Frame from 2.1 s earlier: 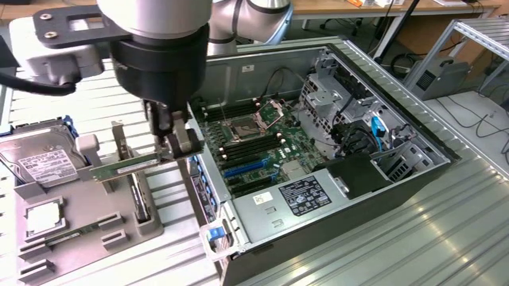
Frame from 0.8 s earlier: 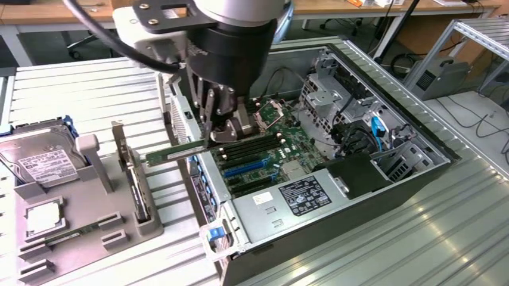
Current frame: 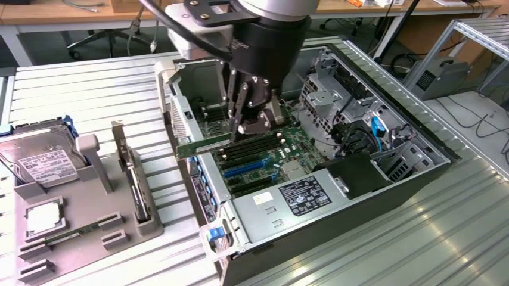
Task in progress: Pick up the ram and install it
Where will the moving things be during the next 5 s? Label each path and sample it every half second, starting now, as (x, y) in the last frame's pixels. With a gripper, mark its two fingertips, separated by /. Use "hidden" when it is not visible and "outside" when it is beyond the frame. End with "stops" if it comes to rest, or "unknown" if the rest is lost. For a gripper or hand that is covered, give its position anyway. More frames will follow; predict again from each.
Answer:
green RAM stick: (224, 140) (240, 132) (251, 123) (257, 117) (262, 110) (266, 104) (269, 100) (270, 97) (271, 95) (271, 93) (270, 90)
gripper: (237, 134)/(238, 136) (251, 127)/(253, 129) (262, 120)/(263, 121) (267, 112)/(268, 114) (270, 106)/(271, 107) (276, 102)/(277, 104) (278, 97)/(279, 98) (279, 93)/(280, 95) (281, 92)/(282, 93) (279, 89)/(281, 90) (278, 87)/(279, 88)

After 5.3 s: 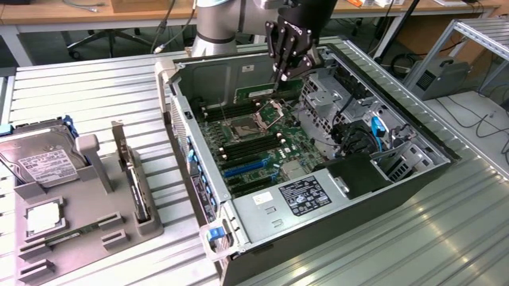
green RAM stick: (270, 89) (269, 88) (268, 88) (267, 87) (266, 87) (266, 87) (266, 87) (266, 90) (265, 93) (264, 97) (263, 99)
gripper: (278, 86)/(279, 87) (277, 84)/(278, 86) (275, 83)/(276, 84) (273, 82)/(274, 84) (274, 83)/(275, 84) (274, 83)/(275, 84) (273, 84)/(274, 85) (273, 86)/(274, 88) (273, 89)/(274, 90) (272, 92)/(273, 94) (271, 96)/(272, 97)

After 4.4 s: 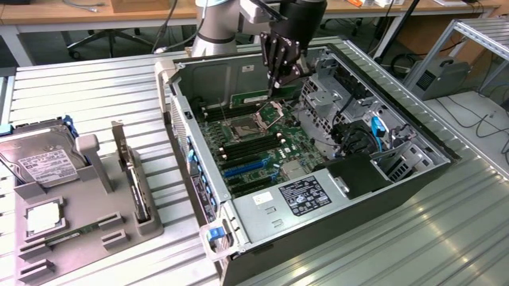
green RAM stick: (264, 96) (263, 99) (262, 101) (262, 105) (261, 108) (261, 111) (261, 114) (261, 116) (262, 119) (261, 121) (260, 123)
gripper: (272, 91)/(273, 92) (271, 95)/(272, 96) (270, 98)/(271, 100) (269, 101)/(270, 103) (269, 105)/(270, 106) (268, 108)/(269, 109) (268, 109)/(269, 111) (268, 112)/(269, 113) (269, 113)/(270, 115) (268, 116)/(269, 117) (267, 119)/(268, 120)

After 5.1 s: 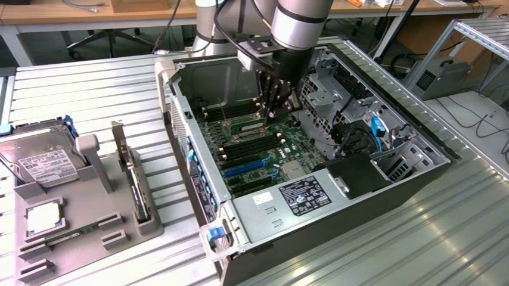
green RAM stick: (260, 124) (260, 125) (260, 125) (260, 126) (260, 126) (260, 127) (260, 128) (259, 131) (258, 133) (258, 135) (257, 138)
gripper: (267, 119)/(268, 120) (267, 120)/(268, 121) (268, 120)/(269, 122) (268, 122)/(268, 123) (267, 122)/(268, 123) (267, 122)/(268, 123) (267, 123)/(268, 124) (266, 126)/(267, 127) (265, 129)/(266, 130) (265, 131)/(266, 132) (265, 133)/(266, 135)

